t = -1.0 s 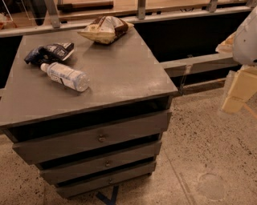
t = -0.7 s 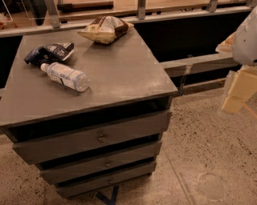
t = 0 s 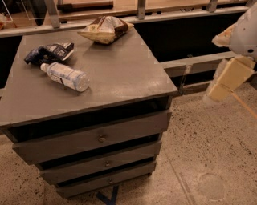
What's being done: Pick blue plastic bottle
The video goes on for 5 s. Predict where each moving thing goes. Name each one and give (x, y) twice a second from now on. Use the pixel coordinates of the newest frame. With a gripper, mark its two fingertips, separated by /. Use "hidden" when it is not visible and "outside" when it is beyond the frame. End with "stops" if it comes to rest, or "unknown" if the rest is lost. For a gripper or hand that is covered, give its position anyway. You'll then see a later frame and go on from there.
robot gripper: (208, 102)/(214, 41) (181, 80)/(196, 30) (149, 64)/(171, 21) (137, 59)/(166, 17) (124, 66)/(155, 25) (110, 78)/(140, 40) (92, 87)/(126, 50) (81, 91)/(119, 53) (72, 94)/(111, 56) (66, 95)/(105, 59) (61, 96)/(100, 62)

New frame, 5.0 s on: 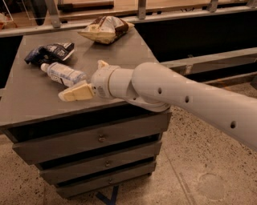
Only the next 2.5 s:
blue-labelled plastic bottle: (67, 76) (67, 76) (67, 76) (63, 75) (59, 72) (61, 62)
robot gripper: (61, 96)/(100, 62) (58, 95)/(94, 66) (55, 95)/(89, 70) (58, 85)/(76, 73) (55, 79)/(71, 70) (59, 70)/(74, 60)

